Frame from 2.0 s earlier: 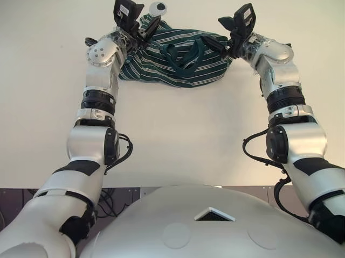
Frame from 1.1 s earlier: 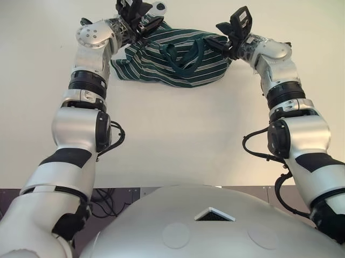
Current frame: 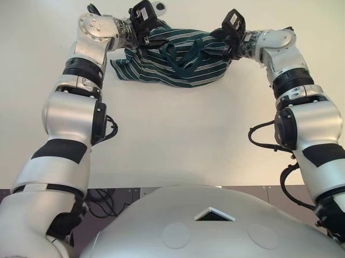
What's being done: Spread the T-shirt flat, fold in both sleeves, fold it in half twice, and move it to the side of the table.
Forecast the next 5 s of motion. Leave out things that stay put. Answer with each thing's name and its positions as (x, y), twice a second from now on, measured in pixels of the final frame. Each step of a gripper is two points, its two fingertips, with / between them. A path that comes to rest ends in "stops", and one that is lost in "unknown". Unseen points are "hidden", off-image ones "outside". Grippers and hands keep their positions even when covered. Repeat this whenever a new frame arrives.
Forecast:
green striped T-shirt: (174, 56) (174, 56) (174, 57) (172, 58) (176, 49) (181, 41) (184, 21) (195, 13) (195, 27) (190, 75) (187, 107)
left gripper: (168, 40)/(163, 25) (166, 52)/(162, 45) (162, 59)/(161, 55) (157, 58)/(156, 55) (156, 33)/(155, 30) (155, 8)/(154, 5) outside outside outside outside (151, 37)/(150, 34)
right gripper: (201, 49)/(210, 34) (202, 46)/(208, 38) (191, 49)/(194, 46) (193, 54)/(195, 52) (202, 30)/(204, 27) (210, 6)/(213, 3) outside outside outside outside (214, 32)/(216, 28)

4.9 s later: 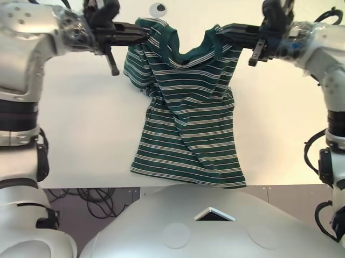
green striped T-shirt: (187, 106) (188, 108) (186, 102) (185, 103) (184, 104) (184, 104) (188, 105) (191, 106) (194, 101) stops
left gripper: (149, 37)/(148, 33) (155, 40)/(155, 35) (145, 47)/(148, 33) (147, 75)/(148, 62) (148, 104)/(148, 91) (150, 126)/(148, 114) (153, 127)/(150, 113) (158, 126)/(154, 112) (164, 112)/(160, 99) (159, 114)/(154, 103) (146, 104)/(141, 96)
right gripper: (217, 33)/(219, 29) (209, 28)/(212, 25) (220, 31)/(226, 26) (225, 49)/(230, 45) (231, 67)/(235, 63) (245, 81)/(249, 79) (277, 77)/(287, 80) (259, 73)/(268, 71) (261, 48)/(273, 45) (264, 45)/(277, 42) (263, 59)/(273, 57)

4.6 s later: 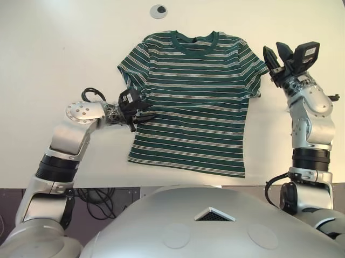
left gripper: (157, 115)/(152, 104) (144, 101)/(139, 94) (130, 87)/(125, 84) (121, 75)/(116, 75) (125, 71)/(121, 70) (128, 69)/(125, 68) (130, 68)/(127, 67) (132, 67)/(128, 66) (133, 66)/(128, 65) stops
right gripper: (265, 46)/(277, 42) (262, 63)/(272, 60) (260, 79)/(268, 78) (258, 90)/(264, 90) (255, 86)/(260, 85) (237, 90)/(240, 87) (217, 87)/(222, 82) (216, 73)/(227, 63) (232, 59)/(245, 54) (233, 62)/(241, 59) (232, 60)/(235, 58)

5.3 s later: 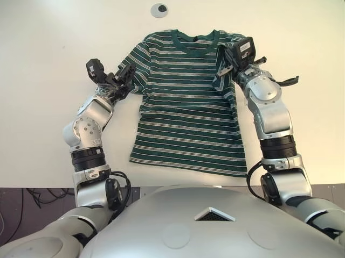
left gripper: (135, 64)/(130, 64) (134, 62)/(130, 62) (132, 68)/(128, 68) (132, 79)/(126, 77) (137, 77)/(132, 74) (138, 80)/(134, 78) (137, 76)/(134, 74) (150, 70)/(147, 69) (164, 77)/(158, 73) (141, 116)/(134, 109) (135, 152)/(129, 146)
right gripper: (224, 49)/(228, 47) (227, 35)/(234, 31) (238, 35)/(248, 31) (246, 48)/(256, 44) (235, 47)/(245, 43) (231, 48)/(240, 44) (228, 51)/(238, 46) (225, 54)/(236, 48) (231, 60)/(245, 54) (246, 117)/(260, 109) (242, 161)/(249, 152)

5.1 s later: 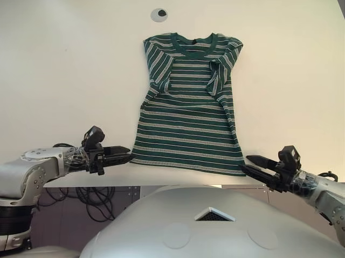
green striped T-shirt: (190, 103) (189, 105) (184, 112) (184, 112) (183, 76) (183, 73) (180, 67) (180, 65) (180, 64) (181, 63) (183, 82)
left gripper: (135, 156)/(130, 150) (139, 161)/(137, 157) (137, 176)/(135, 174) (132, 149)/(131, 146) (135, 46)/(134, 42) (139, 48)/(138, 44) (141, 42)/(140, 38) (153, 55)/(147, 46) (159, 67)/(151, 54) (155, 78)/(150, 61) (162, 112)/(157, 97)
right gripper: (240, 166)/(246, 156) (235, 168)/(237, 165) (231, 171)/(233, 168) (240, 156)/(241, 153) (240, 40)/(241, 35) (234, 40)/(236, 35) (227, 39)/(230, 35) (225, 38)/(233, 32) (222, 46)/(233, 37) (216, 64)/(226, 54) (217, 100)/(229, 93)

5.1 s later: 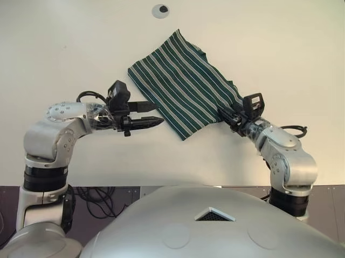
green striped T-shirt: (183, 87) (184, 91) (185, 86) (195, 86) (196, 86) (196, 88) (196, 88) (195, 89) (194, 92) (192, 94) (191, 97)
left gripper: (164, 120)/(158, 106) (154, 71)/(139, 63) (158, 69)/(146, 58) (167, 56)/(159, 42) (150, 36)/(137, 28) (153, 100)/(147, 97) (161, 125)/(158, 124) (168, 125)/(166, 122) (164, 122)/(163, 119) (160, 119)/(159, 116) (157, 117)/(156, 114)
right gripper: (218, 108)/(230, 102) (241, 82)/(254, 78) (234, 81)/(248, 75) (230, 78)/(244, 71) (238, 92)/(250, 88) (241, 117)/(248, 115) (236, 126)/(240, 124) (228, 124)/(231, 122) (228, 120)/(230, 118) (227, 116)/(230, 113) (227, 113)/(229, 110)

